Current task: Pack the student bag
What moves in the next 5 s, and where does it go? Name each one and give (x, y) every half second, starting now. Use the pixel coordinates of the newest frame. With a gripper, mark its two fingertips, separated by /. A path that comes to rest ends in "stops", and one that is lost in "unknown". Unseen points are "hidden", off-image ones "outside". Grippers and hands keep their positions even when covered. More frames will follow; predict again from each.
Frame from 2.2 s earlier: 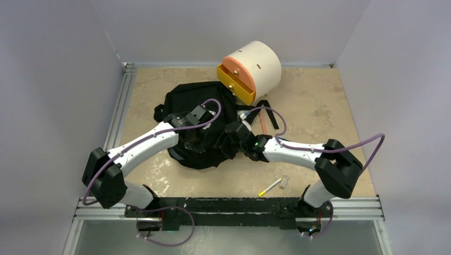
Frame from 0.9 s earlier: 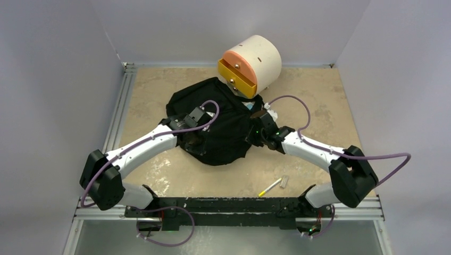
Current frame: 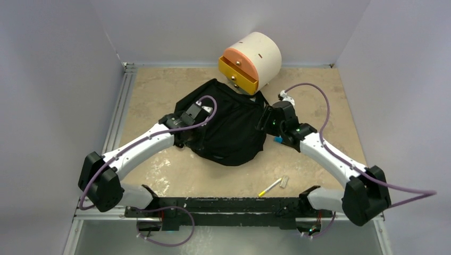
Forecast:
black backpack: (221, 123) (220, 124) (220, 124) (219, 124) (216, 128) (209, 129) (201, 131) stops
cream cylindrical box with orange and yellow drawers: (251, 62) (251, 62) (251, 62) (251, 62) (251, 62) (247, 63) (242, 63) stops
robot's left gripper: (199, 147)/(201, 147) (188, 117)/(201, 118) (211, 118)/(221, 125) (211, 119)/(212, 119) (203, 126)/(204, 126) (194, 130)/(195, 130) (187, 131)/(188, 131) (194, 136)/(195, 136) (193, 130)/(202, 131) (214, 141)/(222, 144) (220, 147)/(228, 149)
robot's right gripper: (256, 124)/(266, 127) (246, 137)/(257, 146) (242, 137)/(253, 145) (248, 142)/(249, 142) (247, 140)/(247, 140) (239, 125)/(239, 125) (232, 118)/(232, 118) (243, 126)/(250, 126) (245, 126)/(254, 128) (242, 132)/(250, 134) (239, 147)/(241, 148)

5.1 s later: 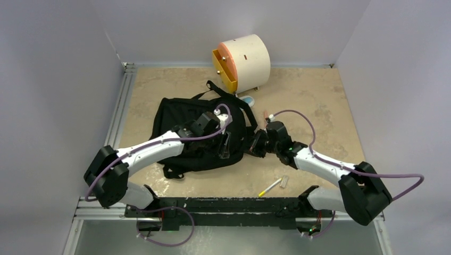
robot's left gripper: (221, 153)/(229, 156) (224, 157)/(231, 160) (232, 148)/(239, 150) (232, 148)/(239, 150) (228, 154)/(235, 156) (227, 147)/(234, 148) (231, 149)/(238, 150) (235, 151)/(238, 151) (235, 152)/(236, 152) (233, 152)/(234, 152) (233, 154)/(233, 155)
robot's right gripper: (240, 149)/(240, 149) (242, 149)/(244, 150) (243, 133)/(250, 137) (243, 138)/(246, 140) (242, 140)/(242, 140) stops

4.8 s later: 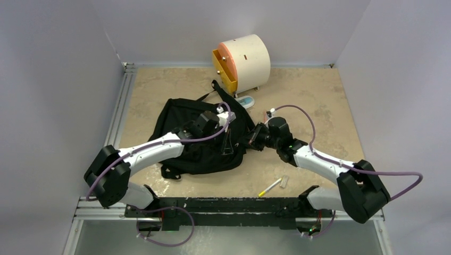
robot's left gripper: (233, 153)/(233, 153) (232, 158)/(233, 158) (233, 155)/(234, 155) (231, 156)/(232, 156) (223, 168)/(224, 168) (227, 157)/(228, 157) (233, 155)/(237, 157) (239, 161)/(242, 162) (235, 165)/(240, 166) (231, 160)/(240, 163) (235, 151)/(245, 155)
robot's right gripper: (239, 140)/(239, 140) (239, 136)/(243, 139) (242, 133)/(242, 133) (243, 133)/(243, 133) (250, 126)/(250, 126) (246, 125)/(253, 128) (243, 135)/(249, 138) (244, 142)/(244, 142) stops

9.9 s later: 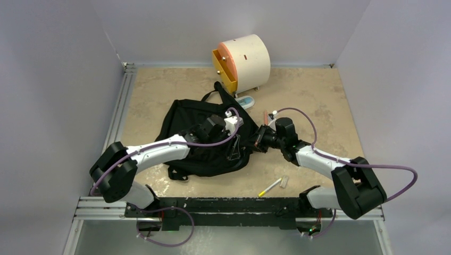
robot's left gripper: (235, 153)/(240, 157) (236, 155)/(242, 159) (237, 156)/(241, 158) (238, 155)/(239, 156) (237, 155)/(238, 155) (236, 159)/(237, 160) (235, 161)/(235, 162) (228, 165)/(229, 166) (221, 167)/(222, 168) (219, 164)/(220, 165) (215, 158)/(216, 159)
robot's right gripper: (241, 144)/(241, 144) (241, 144)/(241, 144) (241, 144)/(241, 144) (242, 144)/(242, 144) (242, 143)/(242, 143) (240, 139)/(243, 141) (245, 137)/(245, 137) (249, 134)/(249, 134) (254, 131)/(254, 131) (260, 125)/(260, 125) (261, 124)/(261, 124)

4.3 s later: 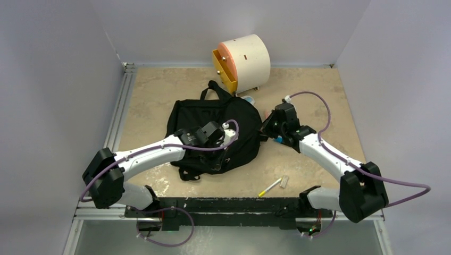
robot's left gripper: (219, 169)/(220, 169) (216, 159)/(217, 160) (218, 162)/(219, 162) (220, 164)/(221, 164) (219, 156)/(225, 161) (228, 152)/(234, 160) (226, 160)/(231, 167) (227, 163)/(228, 164) stops
robot's right gripper: (258, 127)/(258, 127) (261, 124)/(261, 124) (262, 117)/(267, 120) (241, 138)/(252, 145) (241, 140)/(250, 147) (241, 140)/(250, 147) (241, 140)/(250, 147) (241, 140)/(250, 147) (241, 141)/(250, 148) (241, 140)/(250, 147) (248, 144)/(248, 144)

